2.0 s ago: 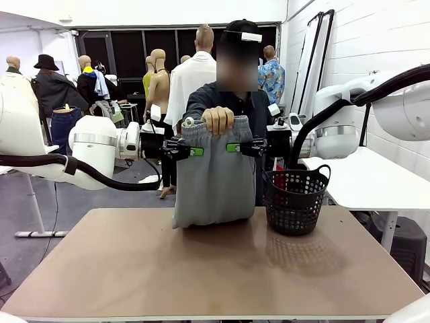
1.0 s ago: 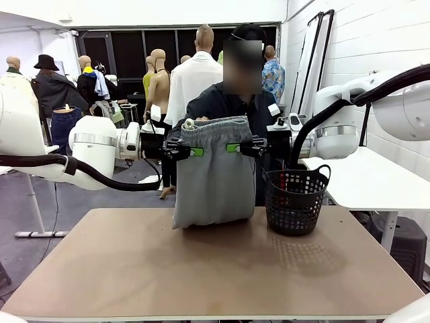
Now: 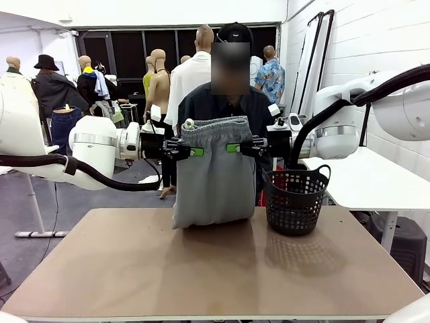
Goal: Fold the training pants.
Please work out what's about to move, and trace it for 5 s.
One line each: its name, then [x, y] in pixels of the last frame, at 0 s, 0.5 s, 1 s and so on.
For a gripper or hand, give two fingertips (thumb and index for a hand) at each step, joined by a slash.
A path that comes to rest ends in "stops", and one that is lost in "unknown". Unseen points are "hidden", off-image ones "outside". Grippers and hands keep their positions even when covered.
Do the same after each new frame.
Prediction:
hand on the left: [196, 185]/[191, 192] [196, 194]/[191, 201] [196, 193]/[192, 200] [197, 192]/[193, 199] [198, 191]/[194, 198] [198, 189]/[195, 196] [200, 181]/[200, 187] [202, 171]/[204, 176] [204, 160]/[207, 163] [205, 150]/[208, 152] [204, 140]/[207, 141]
hand on the right: [239, 196]/[237, 203] [235, 196]/[235, 203] [235, 194]/[235, 201] [234, 193]/[235, 200] [234, 191]/[235, 198] [233, 189]/[233, 196] [232, 180]/[231, 186] [231, 170]/[228, 175] [228, 159]/[224, 163] [225, 149]/[221, 152] [223, 140]/[219, 143]

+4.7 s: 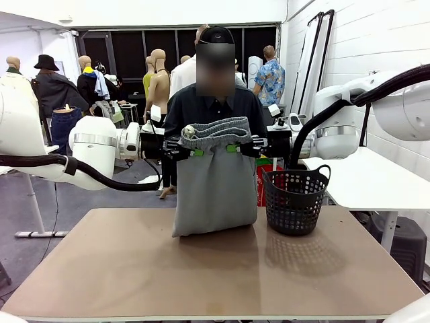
hand on the left: [204, 146]/[208, 148] [203, 136]/[207, 138] [201, 136]/[205, 138] [198, 142]/[202, 145] [197, 138]/[200, 141] [196, 132]/[199, 135] [196, 120]/[199, 123] [193, 115]/[195, 119] [189, 116]/[189, 124] [185, 117]/[183, 129] [200, 120]/[204, 116]
hand on the right: [224, 145]/[220, 149] [223, 136]/[218, 139] [226, 135]/[223, 138] [235, 138]/[232, 142] [240, 132]/[237, 136] [240, 126]/[237, 130] [238, 115]/[234, 118] [236, 112]/[233, 117] [234, 115]/[233, 125] [233, 119]/[232, 132] [232, 120]/[232, 127]

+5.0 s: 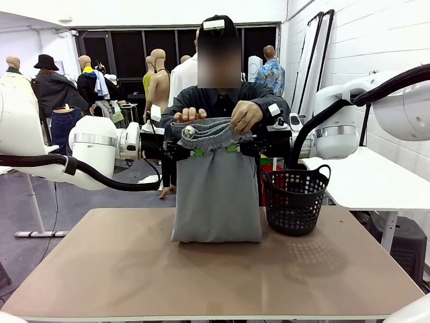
hand on the left: [200, 120]/[204, 116] [216, 114]/[208, 118] [218, 126]/[220, 139] [217, 125]/[217, 135] stops
hand on the right: [232, 120]/[232, 127] [224, 119]/[228, 127] [225, 123]/[224, 130] [238, 109]/[235, 103] outside outside outside outside outside outside outside
robot's left gripper: [203, 152]/[203, 151] [203, 152]/[203, 151] [203, 152]/[203, 151] [203, 151]/[203, 151] [203, 151]/[203, 151] [203, 151]/[203, 151] [203, 151]/[203, 151] [203, 151]/[203, 151] [203, 155]/[202, 148] [200, 158]/[198, 146] [198, 159]/[196, 146]

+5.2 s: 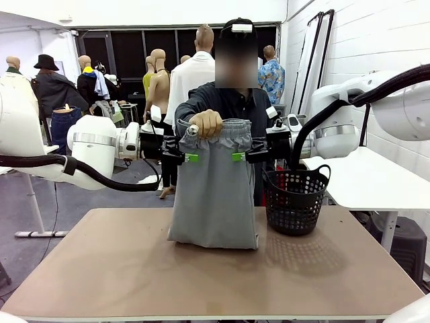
hand on the left: [218, 127]/[217, 135] [219, 126]/[218, 135] [219, 126]/[218, 135] [223, 126]/[228, 133] [225, 127]/[229, 134] [225, 127]/[226, 136] [225, 128]/[225, 137] [225, 128]/[225, 137] stops
robot's left gripper: [198, 158]/[196, 146] [191, 157]/[188, 144] [186, 159]/[182, 146] [184, 154]/[179, 142] [186, 156]/[181, 144] [188, 151]/[182, 138] [190, 153]/[185, 140] [193, 156]/[190, 143] [194, 158]/[192, 144] [193, 161]/[194, 147] [195, 160]/[197, 147]
robot's right gripper: [234, 148]/[232, 156] [237, 144]/[235, 154] [246, 144]/[243, 154] [247, 143]/[244, 153] [249, 142]/[244, 151] [248, 143]/[243, 152] [246, 143]/[240, 151] [243, 146]/[241, 154] [242, 150]/[242, 158] [239, 151]/[239, 158] [234, 151]/[234, 158]

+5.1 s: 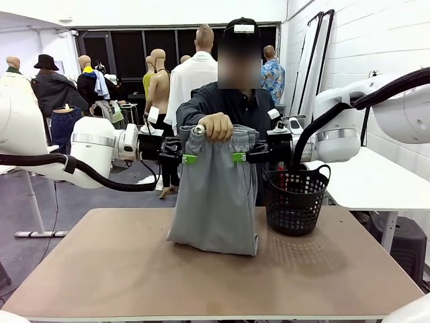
hand on the left: [228, 131]/[228, 139] [227, 131]/[227, 139] [226, 130]/[226, 138] [225, 128]/[226, 138] [224, 129]/[225, 138] [224, 130]/[224, 139] [225, 126]/[228, 133] [234, 111]/[244, 110] [226, 130]/[234, 132] [214, 159]/[216, 165] [214, 170]/[216, 178]
robot's left gripper: [196, 160]/[198, 147] [204, 158]/[206, 148] [209, 153]/[210, 145] [211, 152]/[211, 147] [211, 147]/[211, 146] [210, 154]/[210, 153] stops
robot's right gripper: [233, 150]/[232, 157] [231, 148]/[228, 154] [230, 147]/[227, 155] [228, 145]/[226, 148] [226, 146]/[226, 146] [226, 151]/[226, 151] stops

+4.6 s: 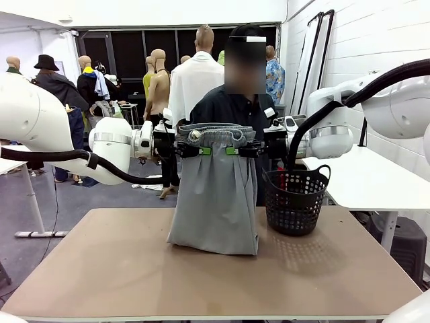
grey training pants: [214, 190] [214, 190] [214, 190] [213, 194] [211, 199] [209, 195] [208, 184] [209, 173] [208, 163] [208, 170] [208, 183]
black perforated basket: [295, 201] [295, 201] [295, 201] [295, 201] [295, 201] [299, 196] [320, 173] [339, 155] [345, 158] stops
hand on the left: [212, 164]/[213, 172] [215, 171]/[217, 179] [218, 178]/[221, 187] [226, 182]/[229, 191] [236, 184]/[238, 193] [249, 185]/[246, 194] [256, 185]/[252, 194] [261, 183]/[256, 192] [262, 182]/[257, 191] [256, 182]/[251, 191] [237, 185]/[233, 194]
hand on the right: outside outside outside outside [296, 172]/[296, 176] [297, 168]/[298, 172] [308, 151]/[307, 157] [319, 139]/[319, 146] [326, 143]/[325, 151] [322, 150]/[320, 158] [304, 166]/[300, 172]
robot's left gripper: [211, 151]/[211, 150] [211, 151]/[211, 150] [211, 151]/[211, 150] [211, 152]/[211, 151] [205, 163]/[205, 162] [202, 160]/[202, 159] [203, 140]/[203, 139] [203, 126]/[203, 125] [203, 115]/[203, 115] [203, 132]/[203, 132] [203, 152]/[202, 152]
robot's right gripper: [227, 150]/[227, 150] [227, 150]/[227, 150] [227, 150]/[227, 150] [227, 151]/[226, 151] [222, 161]/[222, 162] [219, 158]/[219, 159] [216, 142]/[216, 143] [214, 125]/[214, 126] [214, 116]/[213, 117] [214, 133]/[214, 134] [217, 157]/[216, 157]

